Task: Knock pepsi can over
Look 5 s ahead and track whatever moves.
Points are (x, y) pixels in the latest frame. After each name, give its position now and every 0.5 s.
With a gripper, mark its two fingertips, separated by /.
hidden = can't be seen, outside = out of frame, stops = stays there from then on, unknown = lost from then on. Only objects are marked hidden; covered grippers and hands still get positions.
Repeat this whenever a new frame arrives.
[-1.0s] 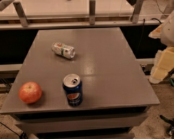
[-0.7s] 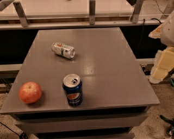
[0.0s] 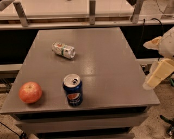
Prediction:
robot gripper with yellow fingers: (144, 45)/(145, 87) (132, 50)/(133, 93) (116, 54)/(118, 98) (107, 56)/(110, 101) (104, 56)/(107, 103) (99, 59)/(102, 105) (90, 62)/(93, 107) (81, 64)/(85, 109) (74, 66)/(79, 112) (70, 71)/(75, 113) (67, 78)/(70, 107)

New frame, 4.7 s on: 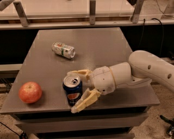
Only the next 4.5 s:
blue pepsi can: (73, 90) (72, 91) (73, 89) (76, 82) (80, 69) (78, 75) (83, 76) (93, 75) stops
robot gripper with yellow fingers: (67, 74)/(73, 111) (67, 80)/(68, 105) (68, 80)/(68, 100) (71, 75)/(71, 93) (76, 64)/(77, 80) (77, 71)/(77, 86) (83, 74)/(83, 88) (91, 74)/(93, 86) (94, 74)/(95, 86) (93, 74)/(94, 86)

